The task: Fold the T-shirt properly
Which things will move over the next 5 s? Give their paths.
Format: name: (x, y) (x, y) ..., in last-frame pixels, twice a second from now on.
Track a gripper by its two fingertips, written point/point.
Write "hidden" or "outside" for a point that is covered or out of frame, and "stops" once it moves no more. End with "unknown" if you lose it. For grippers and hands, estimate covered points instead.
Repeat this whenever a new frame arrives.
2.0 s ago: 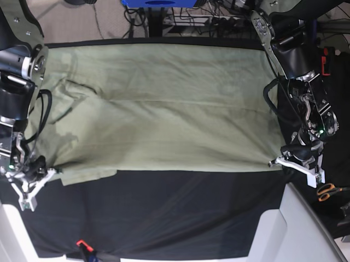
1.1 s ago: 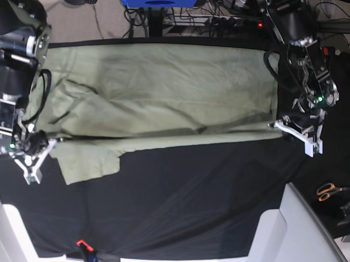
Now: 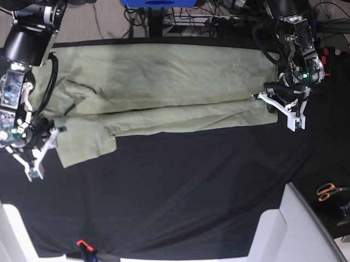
robot's left gripper: (271, 111)/(270, 111) (272, 111)/(271, 111) (272, 111)/(271, 111) (272, 111)/(271, 111) (273, 112)/(272, 112) (277, 113)/(276, 113) (278, 114)/(278, 114) (282, 116)/(281, 116) (274, 107)/(273, 107) (274, 103)/(273, 103) (274, 101)/(273, 101)
robot's right gripper: (51, 145)/(35, 148) (64, 153)/(50, 154) (65, 148)/(54, 148) (60, 146)/(59, 146) (49, 139)/(48, 139) (44, 121)/(43, 122) (45, 107)/(44, 107) (49, 97)/(48, 97) (50, 88)/(49, 88) (54, 81)/(52, 81) (46, 84)/(34, 85)

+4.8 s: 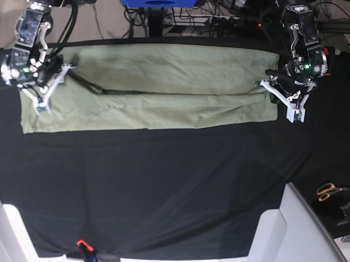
light green T-shirt: (149, 87) (149, 87) (149, 87) (149, 87) (149, 87) (149, 87) (149, 87) (176, 88) (168, 87) (163, 87) (158, 87)
robot's left gripper: (274, 101)/(273, 101) (269, 96)/(268, 96) (273, 98)/(272, 98) (298, 111)/(269, 107) (301, 86)/(279, 90) (277, 89)/(257, 95) (270, 91)/(262, 94) (299, 102)/(298, 103) (269, 102)/(268, 102) (210, 103)/(208, 102) (198, 102)/(196, 102)
robot's right gripper: (59, 78)/(46, 80) (46, 86)/(33, 87) (46, 86)/(34, 87) (50, 86)/(38, 87) (51, 84)/(38, 85) (53, 85)/(40, 85) (53, 85)/(40, 85) (53, 84)/(40, 85) (53, 86)/(40, 87) stops

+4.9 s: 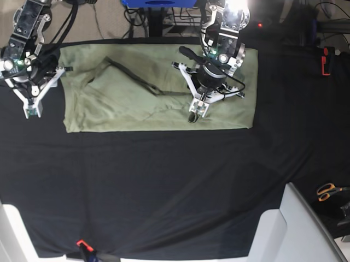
robot's left gripper: (198, 100)/(196, 99) (191, 106)/(189, 105) (181, 102)/(179, 101) (182, 103)/(179, 101) (184, 104)/(160, 86) (182, 88)/(181, 87) (180, 70)/(179, 70) (182, 90)/(177, 85) (242, 88)/(216, 77) (288, 63)/(288, 63) (288, 62)/(287, 62)
robot's right gripper: (51, 86)/(39, 87) (51, 88)/(38, 88) (51, 88)/(38, 89) (51, 90)/(38, 91) (51, 92)/(39, 92) (52, 93)/(39, 94) (51, 93)/(39, 93) (52, 92)/(39, 93) (55, 95)/(28, 96) (59, 96)/(42, 89) (99, 89)/(81, 87)

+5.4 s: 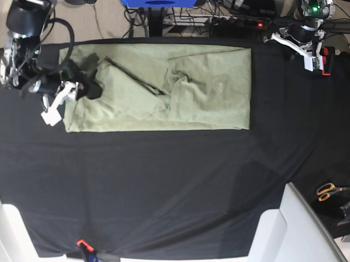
light green T-shirt: (156, 87) (130, 90) (118, 92) (137, 93) (150, 92) stops
robot's left gripper: (287, 59)/(287, 59) (287, 58)/(286, 58) (287, 64)/(287, 64) (287, 67)/(287, 67) stops
robot's right gripper: (98, 97)/(86, 94) (73, 97)/(72, 97) (46, 116)/(45, 116) (108, 97)/(106, 97) (160, 100)/(158, 100) (156, 108)/(154, 108) (184, 106)/(163, 106) (218, 85)/(199, 94) (173, 104)/(172, 104) (146, 102)/(146, 102) (184, 118)/(183, 118)

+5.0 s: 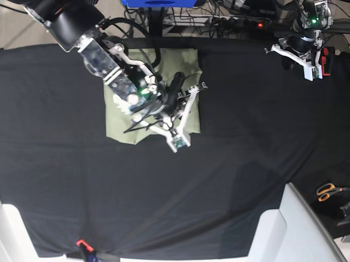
robot's left gripper: (286, 68)/(286, 68) (286, 68)/(286, 68) (286, 68)/(286, 68) (286, 68)/(286, 68) (286, 70)/(286, 70) (252, 34)/(252, 34) (243, 55)/(243, 55) (197, 64)/(167, 55) (204, 65)/(171, 59) (205, 59)/(173, 55) (205, 65)/(173, 60)
robot's right gripper: (184, 118)/(183, 118) (126, 101)/(126, 101) (145, 100)/(144, 100) (165, 131)/(165, 131) (154, 147)/(153, 147) (95, 93)/(95, 93) (95, 86)/(95, 86) (91, 80)/(90, 80) (89, 79)/(89, 79) (89, 74)/(88, 74) (89, 75)/(88, 75)

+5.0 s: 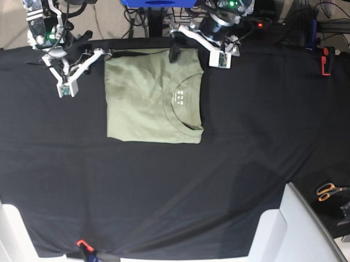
robot's left gripper: (205, 66)/(173, 62) (199, 69)/(174, 66) (189, 67)/(188, 67) (192, 67)/(190, 67) (205, 65)/(204, 65) (202, 63)/(201, 63) (230, 82)/(193, 75) (195, 123)/(195, 123) (246, 92)/(217, 100) (209, 93)/(181, 97) (184, 92)/(181, 92)
robot's right gripper: (89, 75)/(88, 75) (88, 74)/(88, 74) (88, 74)/(88, 74) (88, 80)/(87, 80) (88, 80)/(88, 80) (89, 79)/(89, 79) (106, 88)/(106, 88) (121, 102)/(121, 103) (104, 94)/(103, 94) stops

